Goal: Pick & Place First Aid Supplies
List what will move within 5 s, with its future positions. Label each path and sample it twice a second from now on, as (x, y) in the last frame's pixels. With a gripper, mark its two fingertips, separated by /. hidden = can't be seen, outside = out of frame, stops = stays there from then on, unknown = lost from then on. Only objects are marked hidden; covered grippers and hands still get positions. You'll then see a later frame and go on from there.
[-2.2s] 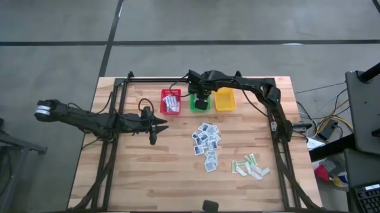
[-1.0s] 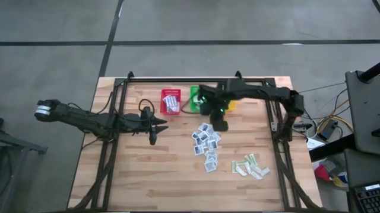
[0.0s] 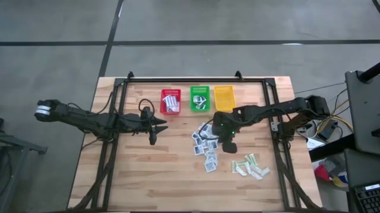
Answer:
robot's right gripper: (218, 143)/(218, 143) (213, 146)/(212, 142) (214, 146)/(212, 141) (214, 145)/(213, 140) (214, 144)/(213, 141) (214, 143)/(213, 142) (215, 142)/(215, 142) (217, 140)/(217, 140) (220, 138)/(220, 138) (220, 138)/(220, 138) (227, 148)/(227, 145)

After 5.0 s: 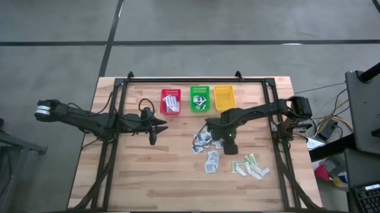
white square wipe packet: (216, 138) (216, 138) (216, 138) hidden hidden hidden (221, 135) stops
robot's right gripper: (227, 148)/(227, 145) (226, 148)/(227, 144) (221, 147)/(225, 143) (223, 144)/(227, 140) (223, 144)/(226, 141) (230, 143)/(232, 141) (233, 142)/(233, 142) (236, 142)/(236, 142) (243, 138)/(243, 138) (241, 136)/(241, 136) (238, 138)/(239, 136)

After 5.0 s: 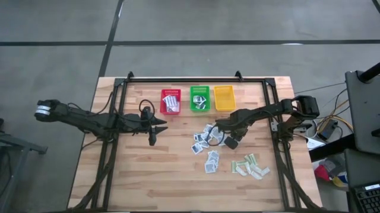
white square wipe packet: (224, 135) (223, 135) (223, 135) (222, 135) (220, 133) (214, 129) (208, 124) (201, 111) (196, 95) (198, 98) (198, 99)
robot's right gripper: (238, 138)/(239, 136) (235, 142)/(239, 137) (237, 142)/(240, 139) (239, 141)/(239, 140) (236, 137)/(236, 137) (218, 133)/(218, 133) (213, 132)/(213, 132) (201, 112)/(201, 112) (198, 94)/(198, 94) (201, 97)/(201, 97) (200, 100)/(201, 98)

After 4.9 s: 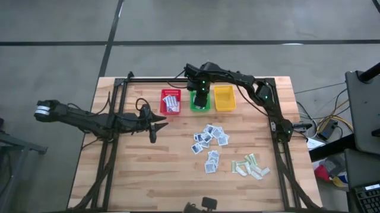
robot's right gripper: (200, 99)/(201, 98) (202, 99)/(202, 97) (214, 118)/(214, 118) (222, 128)/(222, 128) (225, 133)/(226, 132) (224, 139)/(223, 134) (220, 141)/(218, 136) (220, 142)/(219, 137) (220, 142)/(219, 138) (220, 141)/(219, 138) (220, 139)/(219, 138)

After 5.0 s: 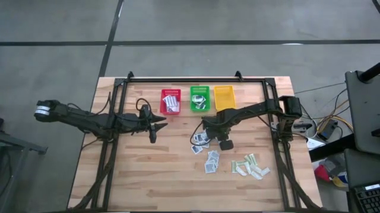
white square wipe packet: hidden hidden (209, 134) (204, 122) (198, 98) (198, 94) (197, 92) (198, 96) (197, 99) (198, 101) (199, 102)
robot's right gripper: (220, 139)/(219, 138) (220, 138)/(220, 138) (214, 135)/(214, 135) (199, 120)/(199, 120) (193, 91)/(193, 91) (203, 90)/(203, 90) (194, 76)/(194, 76) (194, 86)/(194, 86) (198, 95)/(198, 95) (199, 97)/(199, 97) (199, 99)/(200, 97)

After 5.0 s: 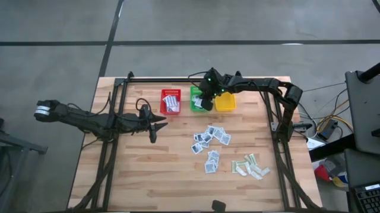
robot's right gripper: (199, 99)/(200, 97) (214, 117)/(214, 115) (224, 136)/(224, 136) (225, 144)/(225, 144) (227, 146)/(226, 143) (226, 145)/(226, 140) (225, 141)/(225, 136) (225, 141)/(225, 137) stops

